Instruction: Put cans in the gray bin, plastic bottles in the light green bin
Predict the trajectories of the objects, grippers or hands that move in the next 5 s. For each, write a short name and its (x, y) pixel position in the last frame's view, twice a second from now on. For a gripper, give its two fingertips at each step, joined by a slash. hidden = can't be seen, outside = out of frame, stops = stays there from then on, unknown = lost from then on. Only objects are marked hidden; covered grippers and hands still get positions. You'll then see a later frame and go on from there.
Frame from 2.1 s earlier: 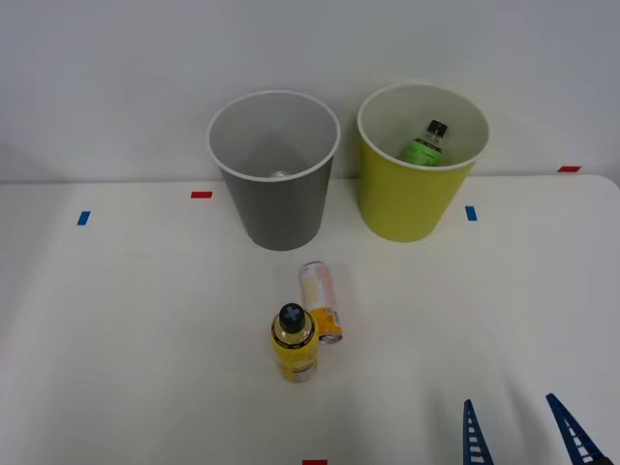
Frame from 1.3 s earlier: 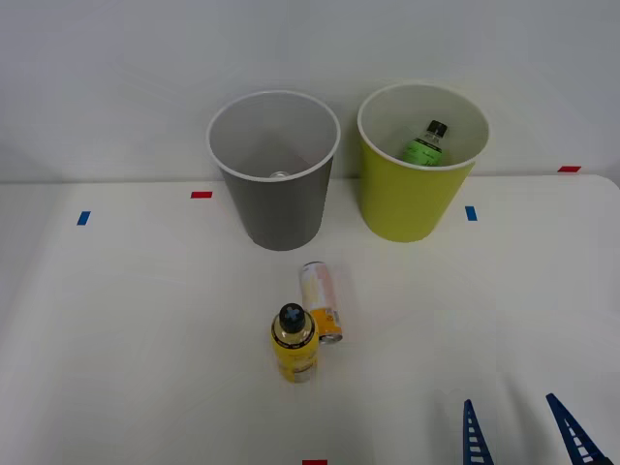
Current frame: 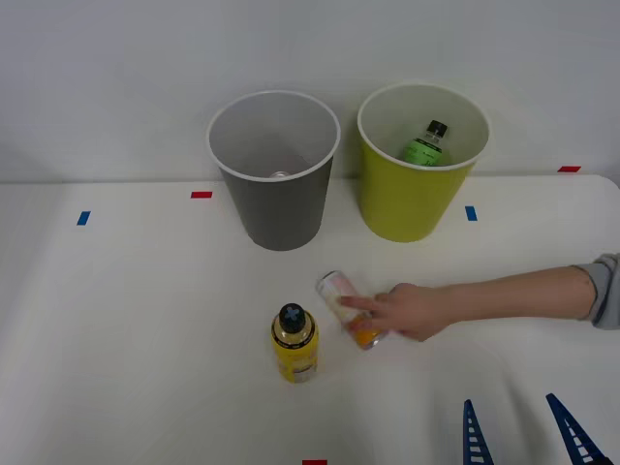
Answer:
robot's right gripper: (472, 405)/(548, 399) (472, 405)/(548, 399) (472, 405)/(548, 399) (472, 405)/(548, 399) (472, 405)/(548, 399) (472, 405)/(548, 400) (481, 396)/(553, 392) (473, 347)/(546, 343) (454, 338)/(527, 328) (433, 329)/(507, 319) (407, 315)/(480, 305)

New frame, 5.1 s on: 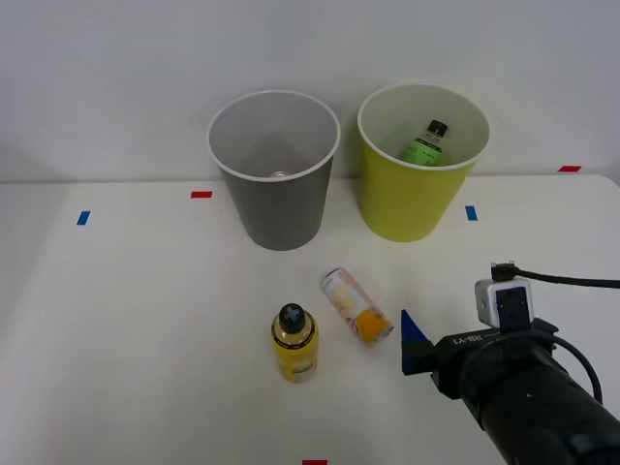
robot's right gripper: (407, 313)/(481, 301) (395, 333)/(464, 321) (365, 315)/(428, 322) (345, 293)/(404, 293) (337, 296)/(390, 275) (333, 299)/(385, 277) (323, 297)/(374, 276) (336, 305)/(386, 281) (325, 305)/(375, 281) (328, 311)/(377, 286) (316, 311)/(364, 285)

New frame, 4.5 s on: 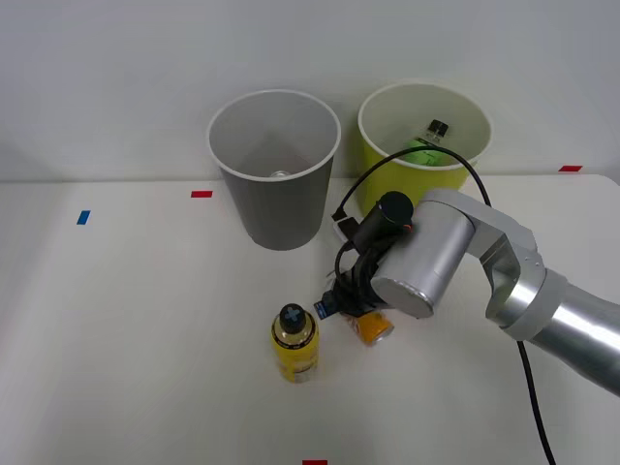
orange and white drink can: (357, 306) (357, 306) (357, 306) (357, 306) (365, 311) (375, 318) (403, 317) (457, 304) (466, 256) (448, 190) (384, 128)
robot's right gripper: (328, 311)/(377, 286) (316, 311)/(364, 286) (316, 308)/(363, 284) (316, 304)/(364, 280) (340, 294)/(354, 287) (356, 304)/(362, 300) (384, 288)/(391, 286) (454, 272)/(461, 272) (476, 230)/(483, 231) (446, 144)/(451, 146) (361, 40)/(367, 43)

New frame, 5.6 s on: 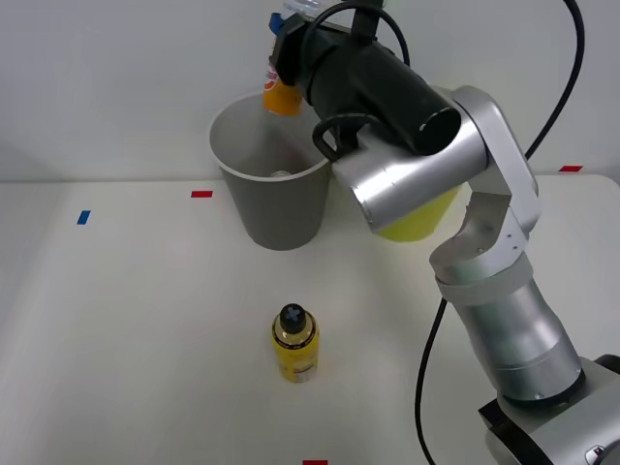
orange and white drink can: (293, 55) (278, 66) (274, 89) (265, 150) (277, 188) (294, 190) stops
robot's right gripper: (284, 24)/(287, 25) (270, 33)/(273, 33) (255, 27)/(282, 27) (223, 22)/(295, 25) (235, 21)/(306, 25) (315, 18)/(378, 36) (411, 81)/(467, 99) (452, 161)/(509, 175) (468, 217)/(529, 226) (470, 279)/(535, 277) (459, 326)/(528, 313)

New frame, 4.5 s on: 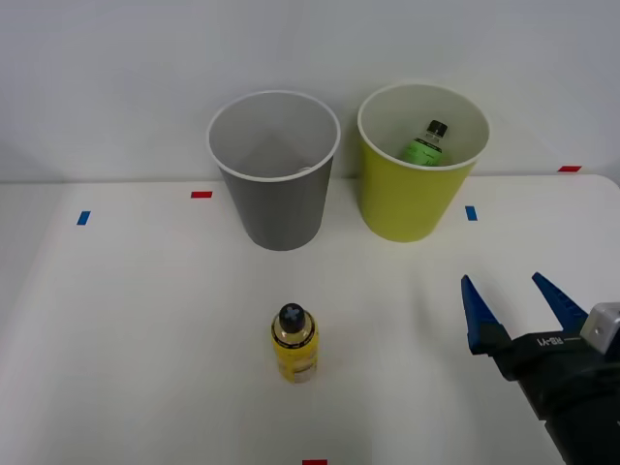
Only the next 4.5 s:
robot's right gripper: (469, 281)/(534, 279) (459, 329)/(528, 315) (463, 367)/(537, 351) (461, 388)/(540, 378) (455, 416)/(536, 409) (449, 416)/(527, 406) stops

